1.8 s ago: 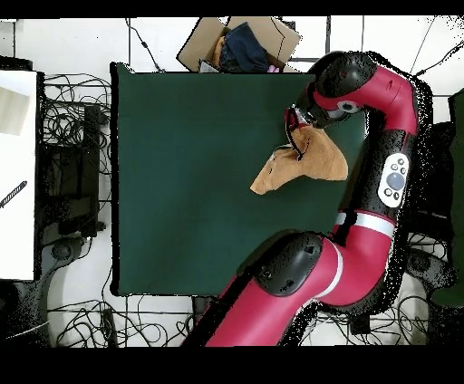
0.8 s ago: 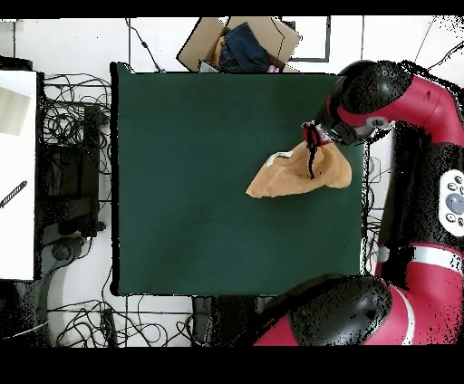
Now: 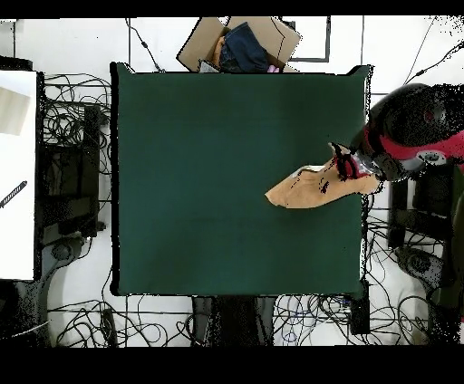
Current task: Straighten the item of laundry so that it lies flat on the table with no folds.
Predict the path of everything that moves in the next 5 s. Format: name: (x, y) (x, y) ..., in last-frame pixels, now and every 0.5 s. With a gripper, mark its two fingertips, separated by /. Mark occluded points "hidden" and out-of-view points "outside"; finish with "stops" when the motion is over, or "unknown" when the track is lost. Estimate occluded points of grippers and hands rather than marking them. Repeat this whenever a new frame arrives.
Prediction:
orange towel: (322, 184) (320, 197) (311, 211) (298, 221) (278, 230) (256, 235) (236, 244) (226, 249) hidden (207, 255) (202, 260)
gripper: (349, 178)/(350, 177) (344, 191)/(344, 191) (332, 204)/(333, 204) (319, 216)/(320, 216) (296, 226)/(297, 225) (274, 231)/(275, 230) (246, 238)/(247, 238) (230, 253)/(231, 252) (222, 259)/(223, 258) (206, 264)/(207, 263) (200, 269)/(201, 268)

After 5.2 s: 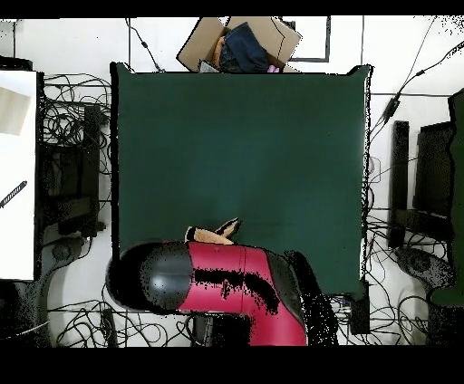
orange towel: (200, 261) (200, 262) (201, 261) (205, 259) (209, 260) (210, 263) (210, 267) (210, 269) (208, 271) (207, 268) (205, 263)
gripper: (200, 269)/(201, 269) (197, 269)/(198, 269) (198, 266)/(199, 266) (205, 261)/(206, 261) (214, 257)/(215, 257) (215, 263)/(216, 263) (215, 267)/(216, 267) (213, 270)/(214, 270) (212, 269)/(213, 268) (213, 259)/(214, 259) (209, 239)/(210, 239)

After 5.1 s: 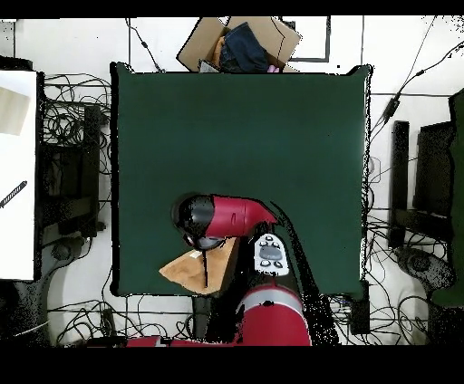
orange towel: (204, 262) (204, 256) (204, 250) (205, 244) (205, 240) (206, 234) (205, 227) (205, 219) (205, 212) (205, 208) (205, 206)
gripper: (209, 234)/(210, 234) (209, 223)/(210, 222) (210, 215)/(211, 214) (211, 206)/(212, 205) (211, 203)/(212, 202) (210, 201)/(211, 200) (205, 190)/(205, 189) (204, 179)/(204, 179) (204, 174)/(204, 174) (204, 169)/(204, 169) (204, 165)/(205, 165)

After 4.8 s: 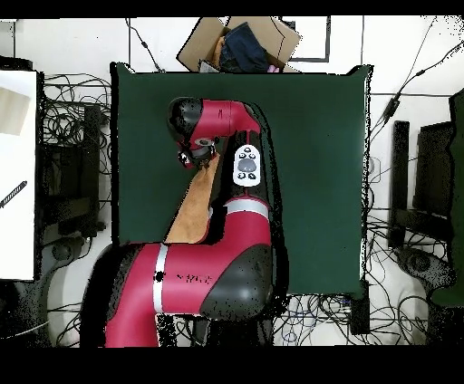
orange towel: (205, 206) (205, 205) (205, 200) stops
gripper: (204, 167)/(204, 167) (203, 162)/(204, 162) (202, 156)/(202, 156) (202, 155)/(202, 155) (202, 153)/(203, 153) (202, 152)/(203, 151) (202, 151)/(203, 151) (202, 151)/(203, 151) (202, 151)/(203, 151) (197, 152)/(208, 146) (197, 150)/(208, 145)

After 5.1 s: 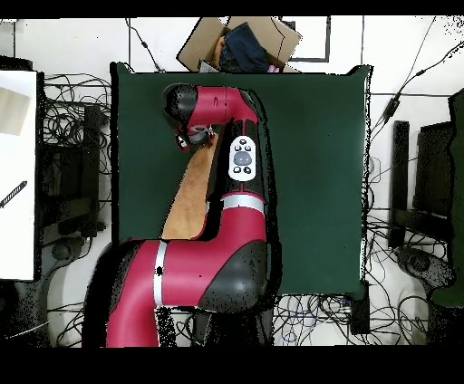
gripper: (197, 150)/(208, 145) (196, 150)/(207, 144) (193, 146)/(205, 140) (189, 139)/(201, 133) (183, 136)/(196, 130) (191, 131)/(204, 126) (224, 126)/(238, 122) (241, 127)/(255, 125) (241, 140)/(255, 138) (243, 154)/(257, 151) (249, 170)/(262, 169)

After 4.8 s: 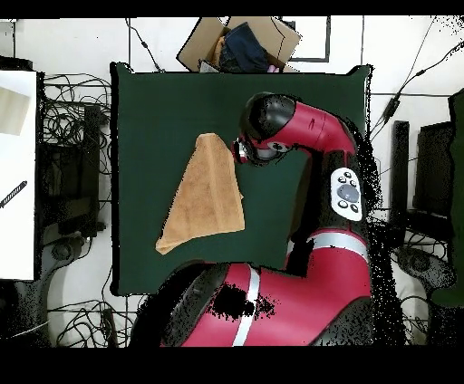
gripper: (245, 163)/(258, 161) (250, 177)/(263, 177) (242, 186)/(255, 187) (226, 195)/(237, 196) (216, 196)/(227, 197) (216, 192)/(227, 193) (221, 192)/(231, 193) (227, 190)/(236, 192) (233, 192)/(242, 194) (240, 200)/(248, 202) (241, 214)/(249, 217)

